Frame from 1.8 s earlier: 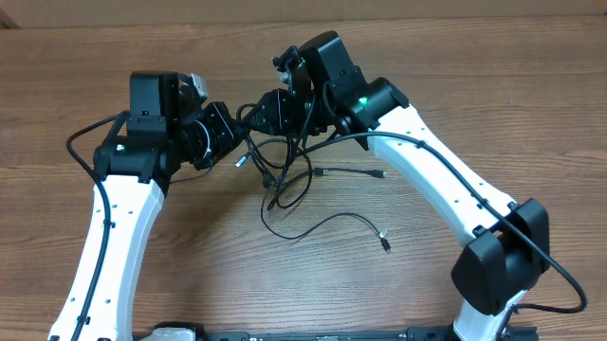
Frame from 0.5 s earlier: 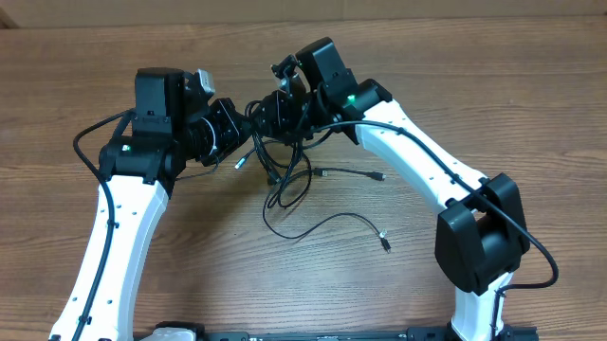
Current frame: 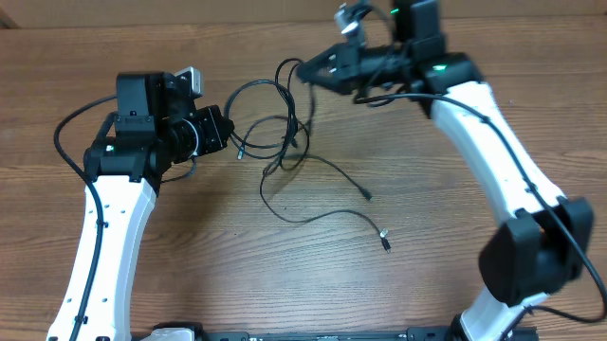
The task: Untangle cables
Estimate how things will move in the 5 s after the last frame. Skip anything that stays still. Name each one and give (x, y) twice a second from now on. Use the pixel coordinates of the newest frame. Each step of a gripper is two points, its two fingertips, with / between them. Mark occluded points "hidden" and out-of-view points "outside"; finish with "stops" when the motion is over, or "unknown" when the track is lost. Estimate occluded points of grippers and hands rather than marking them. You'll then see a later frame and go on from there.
black cable with black plugs: (283, 125) (280, 133) (257, 124) (242, 118) (241, 118) (239, 118) (242, 116) (249, 121) (251, 144) (258, 161) (264, 172)
black cable with silver plugs: (267, 118) (258, 123) (244, 112) (235, 107) (234, 108) (232, 109) (236, 106) (245, 111) (245, 133) (249, 148) (254, 163)
thin black cable with white tag: (313, 191) (308, 188) (292, 183) (282, 180) (281, 181) (280, 182) (289, 179) (299, 183) (289, 201) (291, 208) (297, 216)
robot's left gripper: (232, 125)/(232, 125) (218, 108)/(218, 108) (219, 84)/(219, 84) (209, 85)/(209, 85) (209, 85)/(209, 85) (210, 85)/(211, 85) (207, 87)/(207, 87) (210, 105)/(210, 105) (220, 120)/(220, 120) (234, 132)/(234, 132) (242, 141)/(242, 141)
robot's right gripper: (301, 75)/(301, 75) (402, 88)/(402, 88) (398, 109)/(413, 113) (291, 156)/(303, 142) (276, 174)/(285, 155) (254, 175)/(256, 162) (288, 166)/(288, 166) (372, 104)/(372, 104) (368, 104)/(390, 106) (301, 130)/(317, 120) (286, 142)/(303, 135)

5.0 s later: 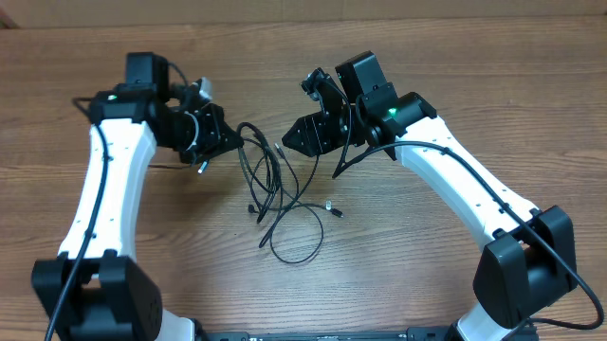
black cable with black plugs: (264, 172) (262, 176) (264, 178) (264, 178) (264, 177) (277, 156) (269, 140) (262, 118) (218, 95) (201, 93) (194, 93)
black cable with silver plugs: (254, 163) (258, 165) (262, 170) (263, 171) (268, 168) (308, 151) (315, 158) (294, 172) (280, 168) (266, 164) (261, 166)
thin black cable with white tag: (297, 216) (295, 216) (295, 216) (295, 218) (296, 216) (313, 207) (316, 205) (304, 200) (292, 189) (283, 192) (280, 194)
robot's left gripper: (242, 141)/(242, 141) (238, 146)/(238, 146) (238, 158)/(239, 158) (238, 158)/(239, 158) (238, 159)/(239, 159) (233, 147)/(233, 147) (192, 120)/(192, 120) (207, 57)/(208, 57) (121, 9)/(121, 9) (124, 8)/(124, 8) (111, 21)/(111, 21)
robot's right gripper: (286, 142)/(303, 135) (286, 140)/(301, 133) (276, 151)/(290, 146) (265, 167)/(277, 161) (265, 151)/(265, 151) (329, 82)/(329, 82) (382, 96)/(383, 97) (324, 120)/(350, 117) (315, 132)/(336, 127) (262, 186)/(275, 174) (262, 196)/(262, 196)

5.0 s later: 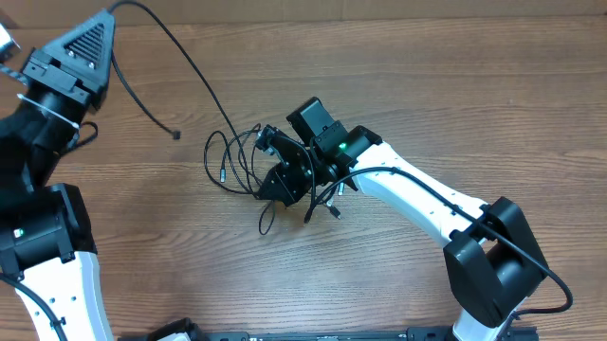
black cable with black plugs: (194, 93) (270, 154) (291, 143) (297, 147) (302, 158) (296, 157) (283, 147) (270, 137) (269, 144) (268, 150) (262, 173)
black cable with silver plugs: (261, 166) (285, 158) (295, 156) (295, 161) (294, 163) (294, 163) (293, 164) (292, 164) stops
thin black cable with white tag: (280, 194) (268, 190) (275, 178) (281, 183) (285, 190) (282, 189) (274, 184) (266, 180) (269, 186) (272, 193) (279, 209)
robot's left gripper: (111, 21)/(111, 21) (161, 119)/(174, 107) (233, 107)/(262, 110) (290, 111)/(314, 119) (320, 86)/(337, 110) (318, 96)/(321, 133) (328, 100)/(328, 100) (250, 76)/(250, 76) (245, 123)/(245, 123) (261, 102)/(261, 102) (263, 123)/(279, 122)
robot's right gripper: (262, 196)/(262, 196) (310, 110)/(310, 110) (325, 45)/(325, 45) (331, 57)/(331, 57) (334, 60)/(334, 60) (332, 54)/(332, 54) (328, 66)/(329, 66) (325, 85)/(364, 76) (314, 106)/(349, 96) (336, 86)/(371, 80) (351, 80)/(387, 75)

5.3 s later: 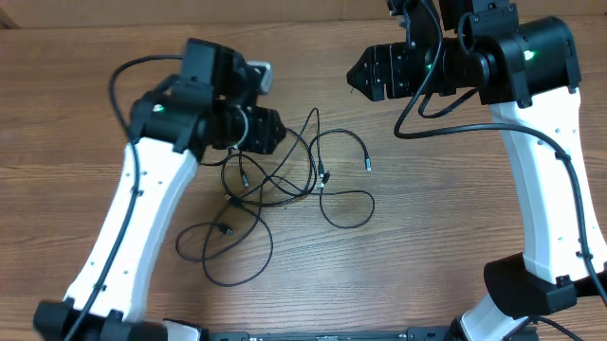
black cable with black plugs: (258, 189) (258, 189) (260, 164) (227, 126) (188, 101) (160, 86) (120, 84) (52, 125) hidden (27, 194) (27, 194)
thin black cable with white tag: (283, 220) (283, 220) (284, 216) (287, 222) (287, 226) (277, 224) (269, 223) stops
robot's left gripper: (265, 130)/(284, 132) (284, 148)/(299, 151) (298, 66)/(298, 66) outside outside outside outside outside outside outside (97, 80)/(154, 45)
robot's right gripper: (351, 80)/(387, 75) (352, 82)/(387, 77) (352, 83)/(388, 79) (349, 81)/(383, 76) (342, 92)/(373, 88) (337, 95)/(367, 92) (282, 141)/(307, 133) (296, 141)/(323, 135) (296, 141)/(323, 135) (294, 138)/(322, 131) (336, 107)/(375, 106)

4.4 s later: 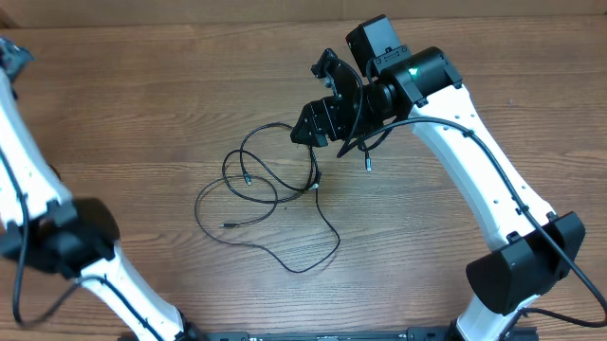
black cable with silver plugs: (286, 162) (286, 162) (286, 162) (286, 162) (286, 162) (286, 162) (286, 162) (286, 162) (289, 156) (292, 149) (289, 95)
robot's left gripper: outside (65, 81)/(118, 37) (179, 86)/(237, 72) (260, 126)/(307, 130) (236, 141)/(266, 161) (253, 149)/(277, 177) (249, 158)/(265, 181) (253, 149)/(262, 161) (247, 152)/(257, 174) (253, 147)/(253, 148) (283, 74)/(283, 74)
robot's right gripper: (295, 138)/(322, 132) (315, 127)/(354, 122) (385, 85)/(423, 98) (390, 88)/(431, 101) (390, 90)/(431, 103) (390, 91)/(431, 104) (390, 91)/(431, 104) (390, 91)/(431, 104) (392, 92)/(433, 105) (392, 92)/(433, 105) (372, 99)/(413, 108)

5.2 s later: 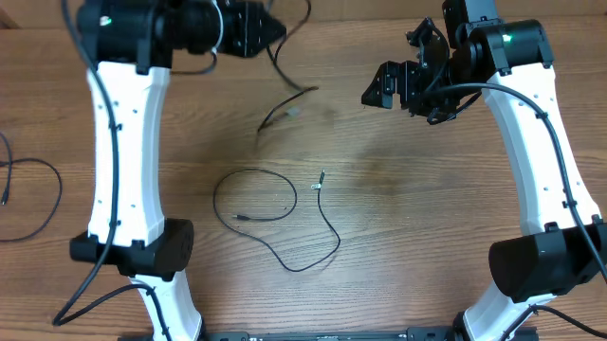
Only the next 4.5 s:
black cable with silver plugs: (287, 68) (160, 72) (78, 109) (62, 136) (70, 143) (77, 149) stops
thin black cable with white tag: (277, 218) (277, 218) (277, 218) (277, 218) (277, 218) (277, 218) (277, 218) (277, 218) (277, 175) (173, 106)
robot's left gripper: (285, 27)/(285, 27) outside outside (6, 81)/(32, 51) (55, 57)/(94, 31) (210, 115)/(249, 108) (257, 189)/(293, 190) (314, 238)/(332, 261) (307, 164)/(307, 164) outside
robot's right gripper: (364, 101)/(405, 110) (361, 103)/(400, 114) (360, 101)/(399, 111) (362, 101)/(401, 111) (371, 99)/(413, 107) (431, 88)/(475, 104) (431, 85)/(475, 101) (431, 87)/(475, 103) stops

